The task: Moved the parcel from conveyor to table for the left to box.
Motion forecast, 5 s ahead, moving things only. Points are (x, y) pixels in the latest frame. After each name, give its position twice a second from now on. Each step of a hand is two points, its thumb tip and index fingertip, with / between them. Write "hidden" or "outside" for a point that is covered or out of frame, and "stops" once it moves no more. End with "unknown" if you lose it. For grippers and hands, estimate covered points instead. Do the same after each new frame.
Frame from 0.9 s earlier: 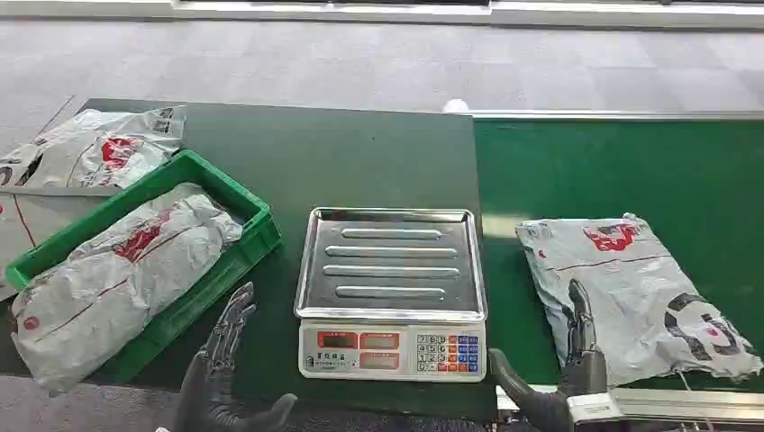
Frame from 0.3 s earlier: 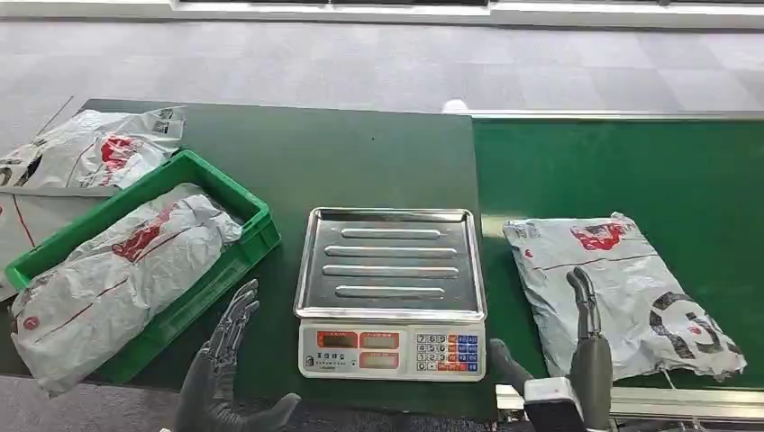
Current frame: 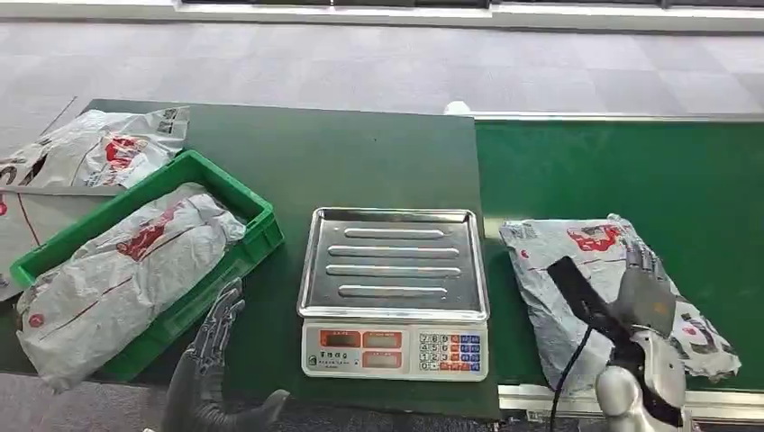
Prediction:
white plastic mailer parcel with red and black print: (609, 302) (605, 306) (612, 309) (610, 300) (481, 203) (341, 218) (342, 281) (366, 302) (366, 302) (366, 302) (381, 304)
left robot hand: (283, 393)/(238, 282) (281, 394)/(235, 284) (284, 395)/(241, 286) (282, 396)/(239, 289) (275, 384)/(223, 281) (269, 378)/(205, 281) (238, 371)/(163, 281) (223, 339)/(137, 248) (260, 292)/(185, 195) (323, 288)/(298, 203) (371, 298)/(382, 245)
right robot hand: (575, 298)/(632, 243) (639, 329)/(690, 296) (639, 341)/(674, 322) (635, 341)/(661, 323) (555, 262)/(584, 235) (439, 233)/(452, 197) (424, 255)/(449, 222) (470, 270)/(529, 227) (533, 286)/(631, 227) (570, 293)/(701, 253) (601, 288)/(754, 261)

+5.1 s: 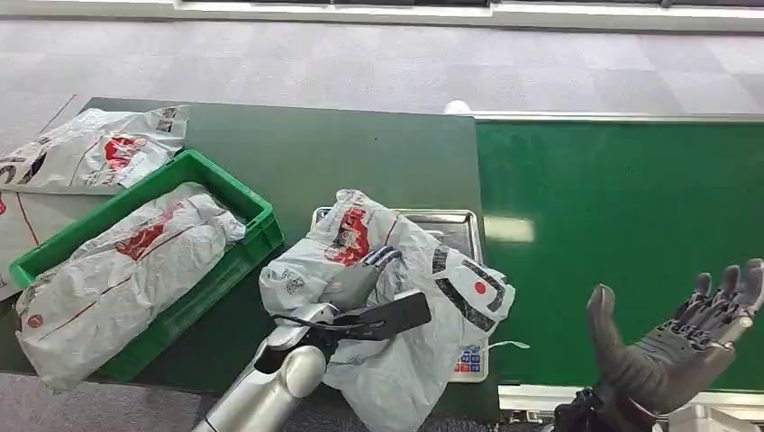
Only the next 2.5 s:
white plastic mailer parcel with red and black print: (388, 304) (403, 306) (277, 203) (146, 152) (147, 181) (161, 220)
left robot hand: (378, 298)/(392, 249) (387, 304)/(400, 272) (241, 203)/(220, 177) (81, 163)/(59, 132) (93, 153)/(49, 116) (125, 154)/(63, 105)
right robot hand: (603, 288)/(757, 261) (562, 286)/(697, 248) (559, 300)/(694, 261) (566, 306)/(700, 268) (561, 304)/(691, 264) (553, 301)/(679, 257)

